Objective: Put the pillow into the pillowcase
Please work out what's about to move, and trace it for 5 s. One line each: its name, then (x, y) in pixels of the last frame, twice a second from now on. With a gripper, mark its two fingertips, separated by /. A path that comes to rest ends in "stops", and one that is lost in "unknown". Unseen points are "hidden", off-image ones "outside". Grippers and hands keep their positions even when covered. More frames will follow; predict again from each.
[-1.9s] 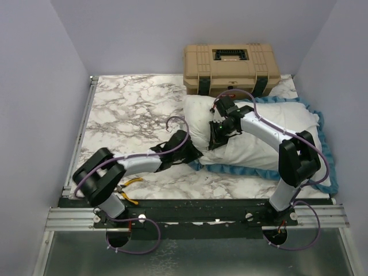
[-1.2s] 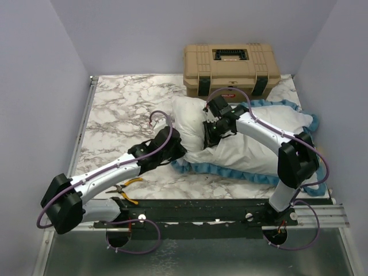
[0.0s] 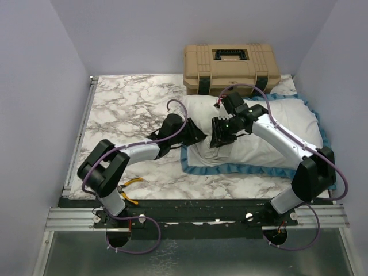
robot's left gripper: (204, 138)/(208, 136) (216, 136)/(217, 135) (201, 132)/(208, 129) (195, 147)/(200, 143) (206, 148)/(212, 144) (216, 149)/(216, 149) (208, 144)/(208, 144) (198, 141)/(198, 141) (202, 142)/(202, 142) (204, 141)/(204, 141) (216, 125)/(216, 125)
robot's right gripper: (212, 146)/(216, 145) (210, 145)/(222, 144) (220, 138)/(220, 138) (224, 128)/(224, 128) (224, 129)/(224, 129) (224, 129)/(224, 129) (228, 131)/(228, 131) (226, 135)/(226, 135) (206, 145)/(206, 145) (204, 139)/(204, 139) (203, 151)/(203, 151)

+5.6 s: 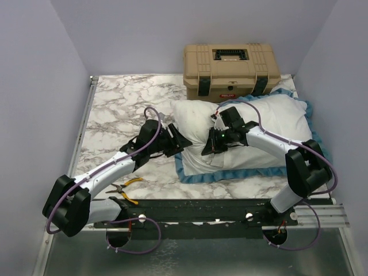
robot's left gripper: (184, 149)/(192, 144) (189, 163)/(196, 158) (197, 160)/(197, 160) (198, 153)/(198, 153) (200, 148)/(204, 145) (190, 160)/(196, 154) (197, 158)/(197, 158) (196, 152)/(196, 152) (204, 138)/(204, 138) (178, 140)/(183, 135) (194, 130)/(195, 130)
robot's right gripper: (204, 154)/(204, 154) (202, 153)/(202, 153) (202, 153)/(202, 153) (203, 152)/(203, 152) (202, 153)/(202, 153) (202, 153)/(202, 153) (202, 153)/(202, 153) (203, 150)/(203, 150) (193, 158)/(200, 158) (193, 156)/(204, 156) (196, 127)/(210, 125)

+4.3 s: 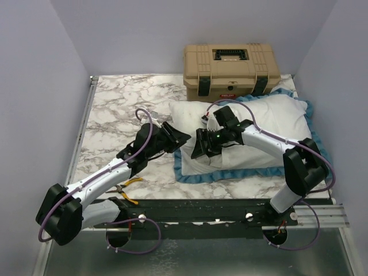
white pillow: (244, 134) (245, 133) (248, 132) (250, 132) (250, 132) (252, 131) (253, 129) (253, 129) (248, 132) (244, 135) (243, 135)
robot's left gripper: (186, 140)/(190, 136) (187, 136)/(190, 134) (198, 129)/(200, 129) (190, 128)/(196, 125) (181, 137)/(187, 132) (201, 143)/(202, 142) (194, 138)/(194, 138) (184, 137)/(184, 137) (185, 137)/(185, 137) (185, 131)/(185, 131) (182, 141)/(182, 141)
robot's right gripper: (192, 157)/(202, 157) (195, 144)/(208, 143) (199, 128)/(214, 125) (211, 125)/(211, 125) (213, 126)/(213, 126) (215, 126)/(215, 126) (220, 122)/(220, 122) (223, 121)/(223, 121) (214, 137)/(214, 137) (198, 141)/(214, 137) (198, 158)/(211, 152)

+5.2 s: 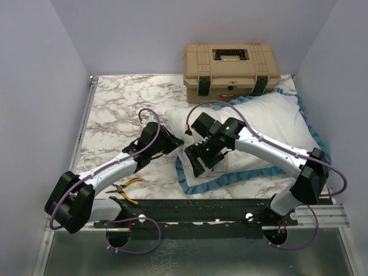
white pillow: (243, 136) (243, 134) (245, 129) (245, 127) (246, 126) (246, 126) (240, 130) (238, 131) (239, 130) (242, 128) (243, 127)
white pillowcase with blue trim: (253, 140) (253, 139) (254, 136) (254, 135) (253, 133) (252, 133) (248, 135) (246, 136) (247, 135) (250, 134) (251, 134)
robot's left gripper: (183, 142)/(183, 142) (178, 143)/(181, 141) (188, 161)/(192, 158) (200, 156)/(206, 152) (199, 148)/(199, 148) (191, 149)/(191, 149) (195, 143)/(195, 143) (189, 144)/(192, 142) (178, 161)/(187, 152) (189, 154)/(193, 150) (194, 145)/(194, 145)
robot's right gripper: (196, 175)/(208, 167) (205, 164)/(205, 164) (207, 146)/(207, 146) (208, 141)/(208, 141) (210, 139)/(210, 139) (209, 134)/(209, 134) (195, 151)/(195, 151) (190, 156)/(190, 156) (191, 154)/(191, 154) (196, 149)/(196, 149) (205, 139)/(205, 139)

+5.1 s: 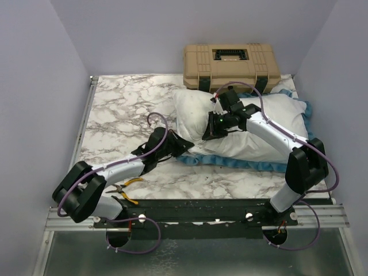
white pillow: (243, 126) (232, 131) (230, 132) (229, 131) (229, 131) (234, 128) (236, 126) stops
white pillowcase with blue trim: (251, 133) (240, 136) (239, 136) (239, 136) (238, 136) (240, 134) stops
robot's left gripper: (192, 145)/(192, 145) (176, 155)/(176, 155) (176, 156)/(176, 156) (177, 154)/(177, 154) (176, 151)/(176, 151) (172, 153)/(172, 153) (176, 151)/(181, 147) (185, 156)/(191, 152) (180, 154)/(185, 150) (182, 153)/(187, 148) (180, 153)/(185, 147)
robot's right gripper: (206, 138)/(206, 138) (210, 131)/(210, 131) (184, 143)/(194, 141) (178, 154)/(185, 153) (181, 150)/(181, 150) (198, 136)/(198, 136) stops

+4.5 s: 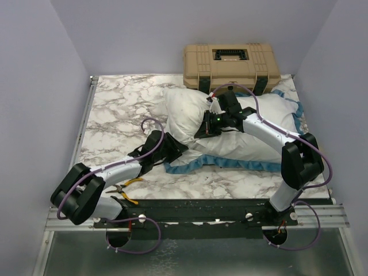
white pillow: (236, 126) (236, 126) (236, 125) (236, 126) (232, 127) (228, 129) (227, 131) (227, 129) (228, 129) (230, 130) (230, 133)
white pillowcase with blue trim: (241, 133) (241, 133) (241, 133) (241, 133) (239, 134) (237, 136) (237, 138) (236, 136) (236, 137) (236, 138) (237, 140)
robot's left gripper: (182, 153)/(187, 148) (180, 154)/(185, 148) (184, 150)/(184, 150) (186, 143)/(186, 143) (190, 146)/(190, 146) (189, 143)/(189, 143) (186, 141)/(186, 141) (183, 135)/(183, 135) (184, 138)/(184, 138) (185, 141)/(185, 141) (195, 141)/(195, 141)
robot's right gripper: (197, 136)/(197, 136) (197, 136)/(197, 136) (197, 137)/(197, 137) (189, 137)/(189, 137) (189, 144)/(189, 144) (189, 155)/(189, 155) (196, 157)/(200, 155) (189, 132)/(202, 126) (178, 129)/(183, 126) (196, 138)/(196, 138) (188, 147)/(188, 147)

